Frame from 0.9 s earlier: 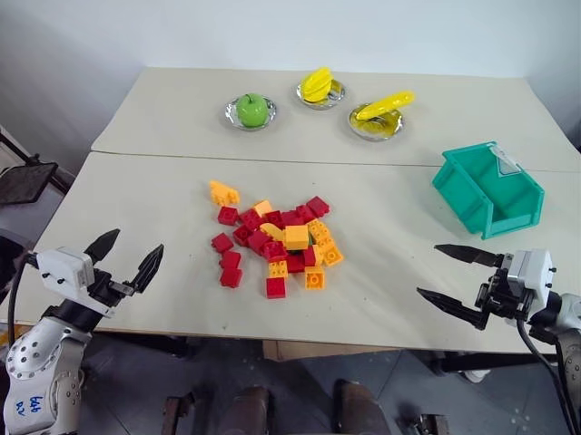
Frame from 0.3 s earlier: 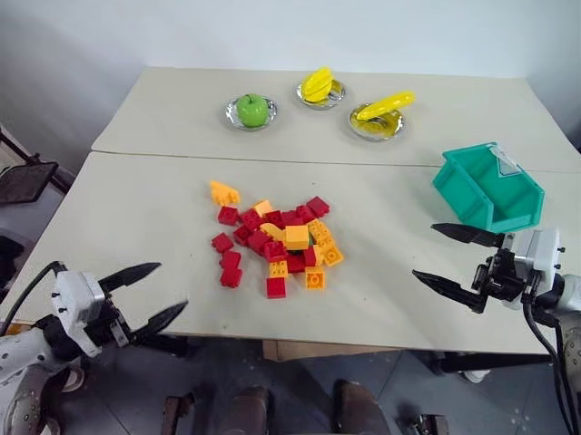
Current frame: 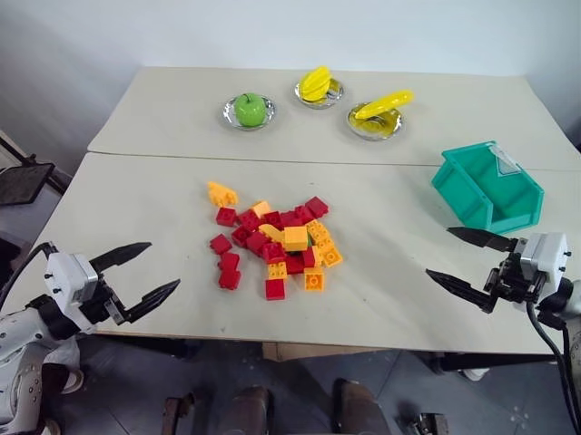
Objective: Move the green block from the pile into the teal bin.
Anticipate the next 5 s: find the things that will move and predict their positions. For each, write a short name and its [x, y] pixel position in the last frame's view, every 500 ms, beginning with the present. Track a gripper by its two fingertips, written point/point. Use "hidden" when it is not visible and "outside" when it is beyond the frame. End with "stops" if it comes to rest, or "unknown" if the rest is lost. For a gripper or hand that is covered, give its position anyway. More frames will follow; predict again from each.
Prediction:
smooth yellow block: [296, 237] [296, 237] [299, 218] [289, 205] [281, 205] [289, 205] [280, 205] [290, 205] hidden hidden hidden
yellow studded block: [278, 269] [278, 269] [278, 269] [278, 269] [278, 269] [278, 269] [278, 269] [292, 263] [302, 256] [297, 259] [301, 263]
left gripper: [152, 243]/[181, 279] [252, 271]/[263, 284] [296, 238]/[299, 241] [310, 237]/[311, 241] [252, 246]/[255, 255] [158, 248]/[180, 283] [283, 225]/[283, 266] [302, 218]/[300, 253] [314, 223]/[319, 246] [313, 225]/[313, 248] [311, 224]/[314, 243]
right gripper: [447, 229]/[425, 269] [465, 253]/[442, 292] [450, 259]/[428, 300] [430, 258]/[409, 301] [425, 255]/[405, 297] [432, 244]/[413, 285] [436, 245]/[416, 286] [437, 248]/[414, 289] stops

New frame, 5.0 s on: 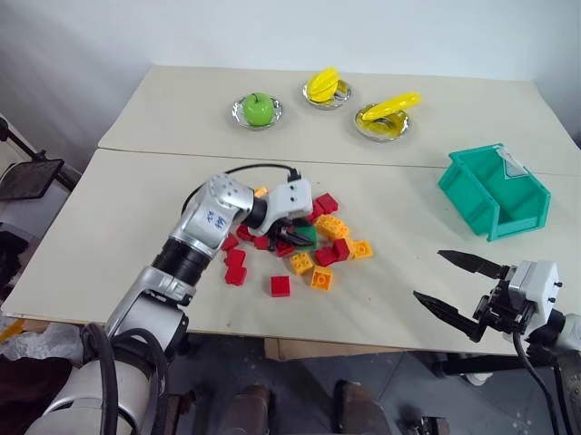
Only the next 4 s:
green block: [306, 238] [333, 244] [360, 249] [381, 253] [390, 252] [399, 251] [469, 198] [490, 167] [468, 169]
left gripper: [311, 224]/[314, 243] [304, 212]/[307, 242] [296, 201]/[300, 240] [251, 208]/[260, 254] [241, 219]/[251, 265] [230, 229]/[243, 276] [235, 214]/[256, 254] [241, 203]/[266, 240] [227, 207]/[251, 246]
right gripper: [438, 252]/[413, 291] [463, 257]/[434, 294] [488, 262]/[455, 297] [493, 256]/[460, 291] [455, 252]/[433, 279] [417, 247]/[405, 268] [468, 193]/[454, 207] [515, 156]/[482, 169] [500, 154]/[465, 177]

